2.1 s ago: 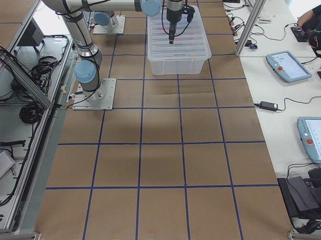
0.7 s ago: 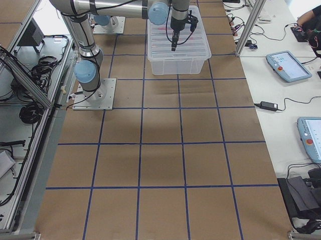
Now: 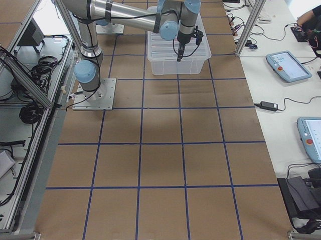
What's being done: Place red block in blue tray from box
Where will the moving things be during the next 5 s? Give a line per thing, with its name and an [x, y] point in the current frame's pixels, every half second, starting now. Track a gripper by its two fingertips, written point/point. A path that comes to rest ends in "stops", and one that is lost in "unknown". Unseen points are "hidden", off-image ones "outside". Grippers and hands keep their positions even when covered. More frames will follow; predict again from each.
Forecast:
clear plastic box lid: [177, 32] [177, 32] [177, 32] [177, 34] [178, 38] [178, 41] [178, 44] [179, 48] [179, 51] stops
robot's left gripper: outside outside outside outside outside outside outside outside outside outside/[174, 4] [177, 13]/[177, 19]
robot's right gripper: [180, 50]/[178, 60] [180, 54]/[178, 64] [180, 57]/[179, 67] [181, 59]/[180, 69] [183, 64]/[182, 73] [184, 70]/[183, 81] [185, 77]/[185, 88] [185, 80]/[186, 92] [186, 82]/[186, 94] [185, 83]/[186, 95] [186, 79]/[186, 91]

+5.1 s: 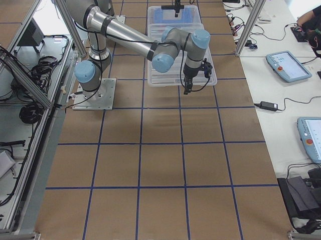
robot's left gripper: [177, 15]/[177, 21] [175, 20]/[176, 26] [175, 23]/[175, 30] [173, 26]/[173, 32] [172, 28]/[172, 34] [175, 28]/[175, 30] [178, 19]/[178, 21] [176, 6]/[177, 8] outside [169, 6]/[170, 8] [169, 11]/[169, 12]
robot's right gripper: [186, 77]/[186, 89] [184, 67]/[184, 79] [183, 61]/[184, 72] [183, 61]/[183, 73] [182, 62]/[183, 73] [182, 62]/[182, 73] [181, 62]/[181, 73] [180, 63]/[181, 74] [180, 64]/[181, 75] [181, 65]/[182, 76] [185, 71]/[185, 83]

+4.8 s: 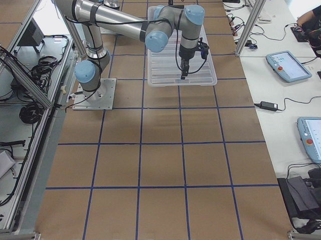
clear plastic box lid: [179, 53] [179, 53] [179, 53] [179, 53] [178, 52] [178, 51] [178, 47] [178, 43] [178, 40] [177, 36] [177, 34]
robot's left gripper: [169, 10]/[169, 12] [169, 8]/[169, 11] outside outside outside outside stops
robot's right gripper: [184, 69]/[184, 80] [186, 78]/[186, 90] [188, 85]/[187, 98] [188, 86]/[188, 99] [185, 87]/[185, 100] [183, 86]/[183, 98] [183, 84]/[183, 96] [183, 77]/[182, 89] [184, 71]/[182, 82] [184, 67]/[182, 77] [183, 63]/[182, 74]

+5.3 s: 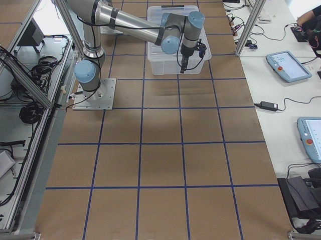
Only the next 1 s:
robot's right gripper: [183, 62]/[182, 72] [183, 61]/[182, 71] [187, 55]/[186, 66]

